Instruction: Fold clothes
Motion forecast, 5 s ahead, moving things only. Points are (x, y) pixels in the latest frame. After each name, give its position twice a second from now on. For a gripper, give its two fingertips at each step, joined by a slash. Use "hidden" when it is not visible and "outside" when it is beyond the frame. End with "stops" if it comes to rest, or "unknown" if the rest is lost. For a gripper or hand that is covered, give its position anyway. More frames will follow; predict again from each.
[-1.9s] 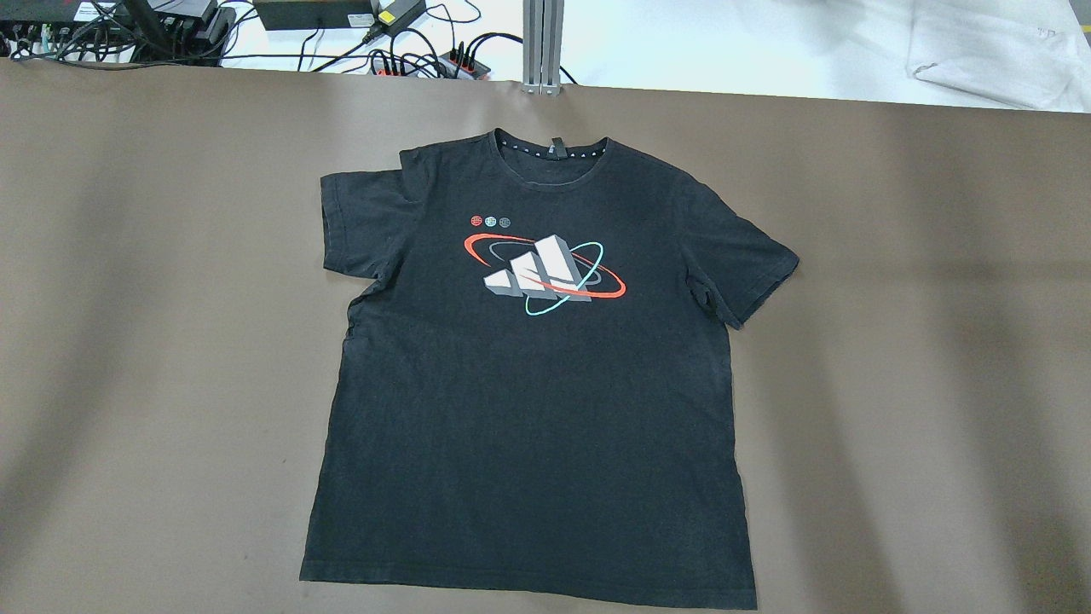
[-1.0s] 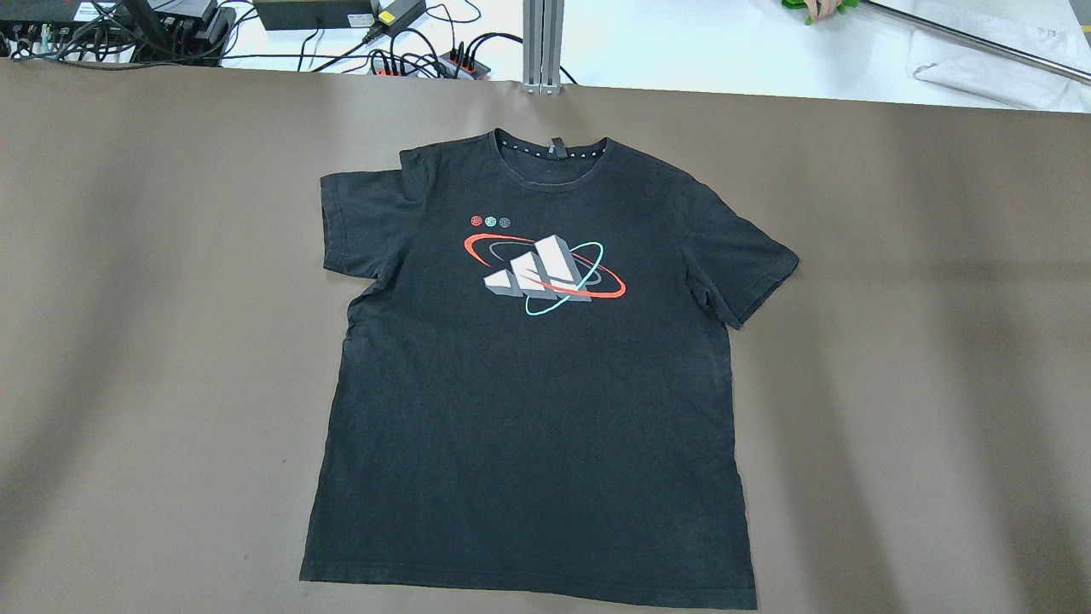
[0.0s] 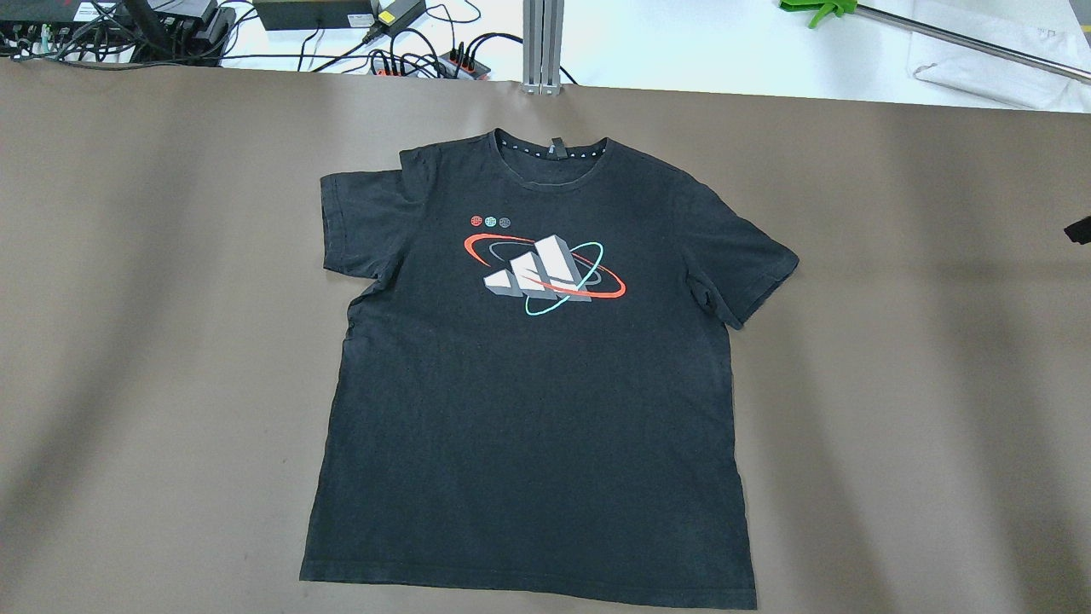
robot's left gripper: outside/(16, 119) (102, 85)/(158, 98) (206, 91)/(258, 97) (233, 87)/(285, 93) (232, 88)/(285, 94) (228, 88)/(281, 95) (229, 83)/(282, 90) (234, 79)/(288, 85) (233, 79)/(287, 85) (233, 82)/(287, 89) (240, 86)/(294, 93)
robot's right gripper: (1040, 221)/outside (957, 208)/(1017, 191) (864, 217)/(917, 212) (809, 234)/(860, 230) (773, 252)/(823, 249) (759, 258)/(806, 255) (771, 258)/(788, 257) (773, 254)/(776, 254) (732, 217)/(734, 217) (668, 192)/(671, 192) (628, 204)/(632, 203)

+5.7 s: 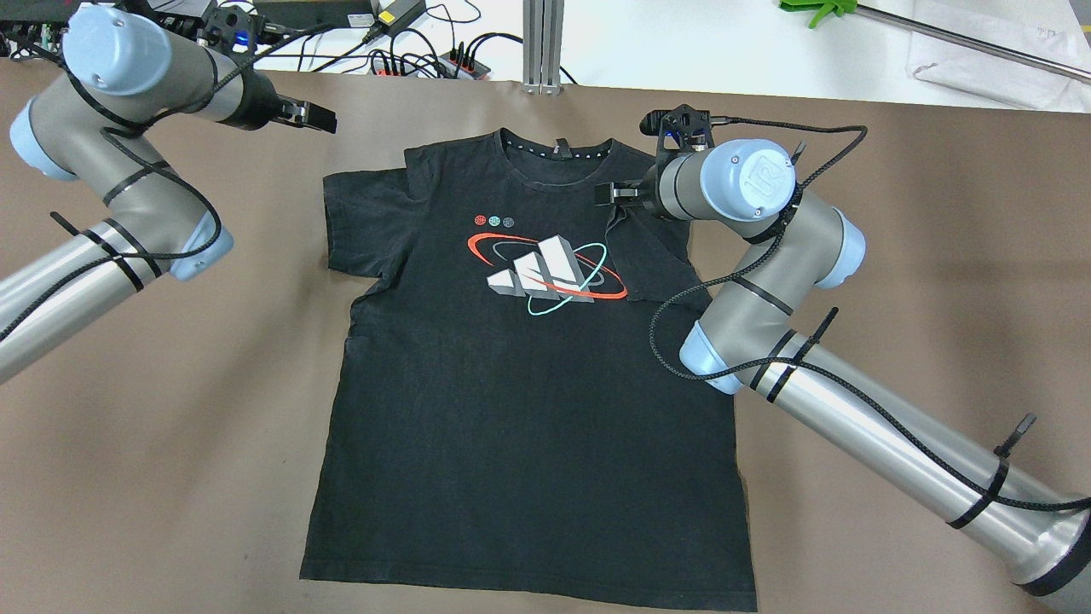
robot's left gripper: (283, 115)/(334, 125) (304, 158)/(352, 170) (304, 170)/(351, 183) (314, 178)/(357, 191) (323, 187)/(354, 196) (354, 176)/(357, 176) (382, 155)/(385, 156) (450, 193)/(453, 193) (476, 206)/(478, 206) (478, 196)/(482, 196) (494, 166)/(530, 165)
robot's right gripper: (608, 196)/(661, 196) (611, 192)/(664, 193) (612, 193)/(665, 194) (613, 194)/(666, 195) (613, 194)/(666, 195) (613, 194)/(666, 194) (616, 195)/(669, 196) (619, 197)/(672, 198) (620, 198)/(673, 199) (620, 199)/(673, 199) (635, 190)/(688, 191)

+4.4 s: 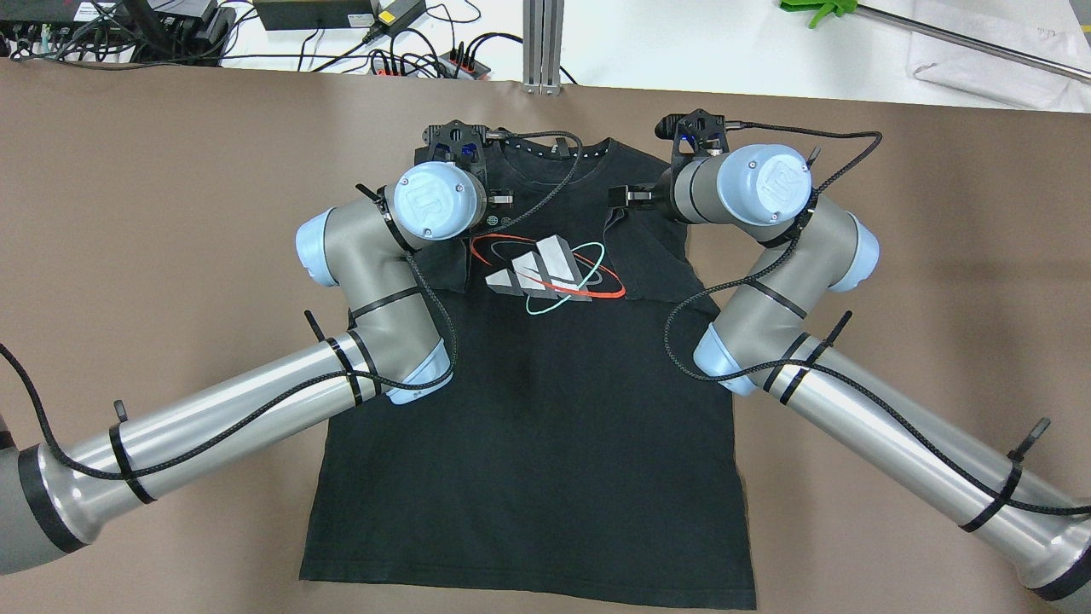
robot's left gripper: (477, 199)/(481, 199) (491, 172)/(520, 171) (474, 143)/(532, 137) (384, 199)/(440, 187) (308, 259)/(364, 239) (310, 308)/(368, 291) (329, 337)/(388, 323) (329, 338)/(388, 325) (333, 343)/(392, 330) (331, 343)/(390, 330) (315, 397)/(374, 389)
robot's right gripper: (620, 199)/(673, 199) (630, 193)/(683, 193) (665, 176)/(717, 180) (711, 194)/(765, 201) (706, 298)/(760, 306) (740, 415)/(795, 424) (741, 526)/(793, 531) (713, 575)/(766, 577) (714, 581)/(755, 582) (723, 581)/(724, 581) (714, 571)/(715, 571)

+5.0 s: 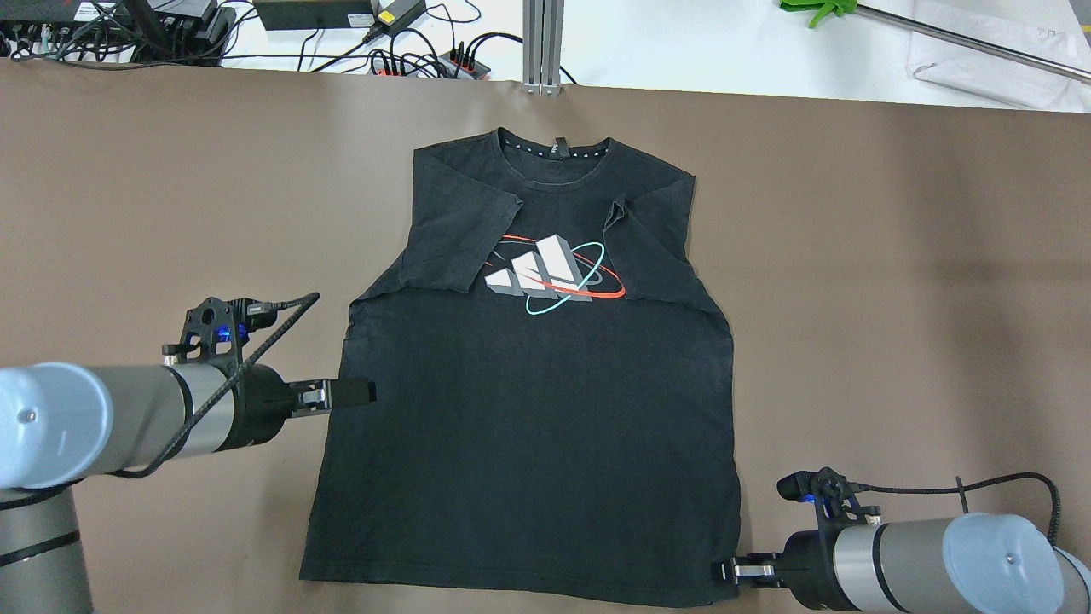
black printed t-shirt: (539, 382) (539, 382) (539, 382) (539, 382) (539, 382) (540, 383) (542, 384) (547, 391) (557, 443) (561, 450) (560, 397)
robot's left gripper: (315, 397)/(374, 389) (293, 481)/(351, 482) (293, 521)/(347, 527) (296, 539)/(350, 546) (300, 543)/(348, 550) (322, 548)/(338, 550) (343, 555)/(346, 556) (340, 515)/(342, 515) (308, 575)/(309, 576) (318, 531)/(319, 532) (329, 414)/(330, 414)
robot's right gripper: (714, 571)/(715, 571) (715, 564)/(717, 564) (712, 561)/(713, 561) (710, 561)/(712, 561) (712, 559)/(713, 559) (712, 558)/(713, 558) (720, 548)/(721, 548) (766, 556)/(767, 556) outside (830, 593)/(830, 594) (786, 448)/(786, 448)

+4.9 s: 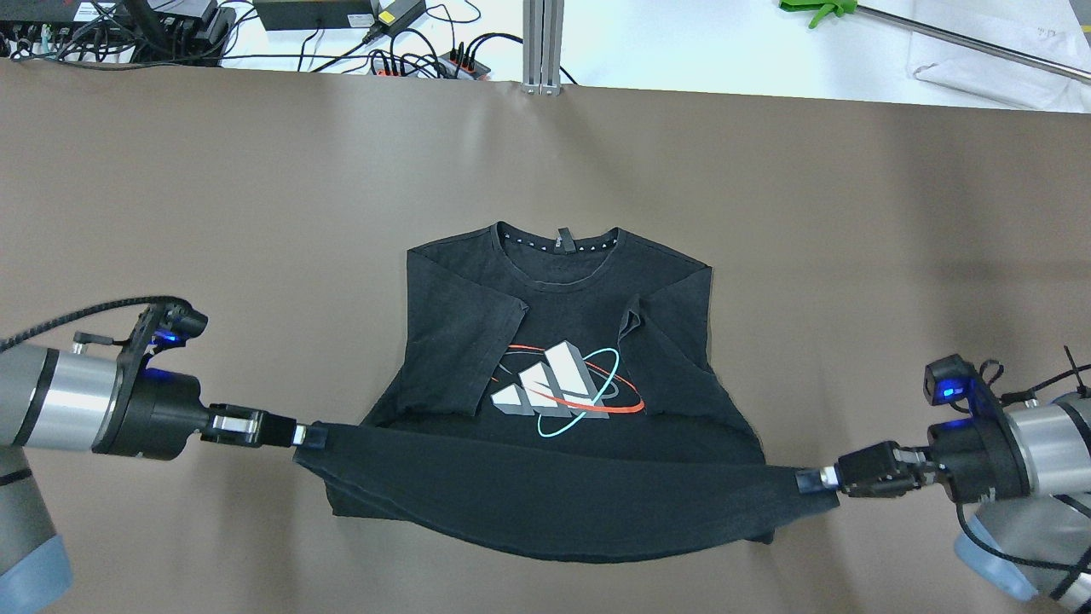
black printed t-shirt: (561, 406) (557, 370) (571, 359) (567, 347) stops
robot's left gripper: (326, 444)/(328, 444) (329, 352)/(330, 352) (345, 304)/(347, 304) (352, 267)/(354, 266) (363, 252)/(365, 252) (368, 249)/(369, 248) (383, 236)/(385, 235) (376, 226)/(391, 221) (343, 209)/(388, 194) (341, 200)/(387, 185) (341, 196)/(387, 181)
robot's right gripper: (795, 485)/(795, 485) (790, 361)/(790, 362) (817, 308)/(818, 309) (795, 265)/(795, 266) (772, 239)/(772, 240) (741, 248)/(742, 249) (736, 235)/(737, 235) (732, 225)/(747, 239) (739, 261)/(770, 290) (752, 352)/(791, 381) (739, 407)/(780, 433)

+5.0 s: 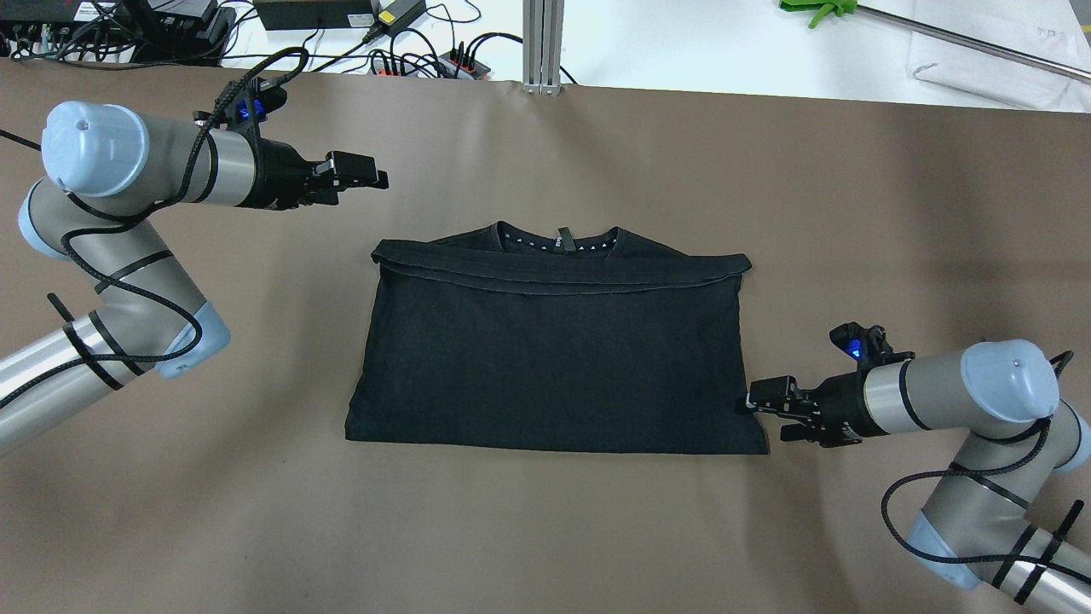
black printed t-shirt: (559, 345) (559, 345) (559, 345) (559, 347) (560, 371) (557, 412) (557, 425) (556, 438) stops
robot's left gripper: (341, 196)/(387, 181) (339, 198)/(385, 183) (340, 195)/(386, 180) (342, 194)/(388, 179) (342, 191)/(388, 176) (342, 190)/(388, 175) (341, 191)/(388, 176) (330, 201)/(376, 186) (311, 270)/(354, 260) (286, 332)/(326, 327) (310, 380)/(351, 379)
robot's right gripper: (739, 407)/(780, 433) (733, 418)/(774, 442) (729, 428)/(762, 446) (737, 441)/(739, 441) (715, 496)/(716, 497) (666, 607)/(667, 607) outside (642, 579)/(680, 585) (662, 455)/(701, 471) (655, 351)/(700, 372) (663, 317)/(711, 334)

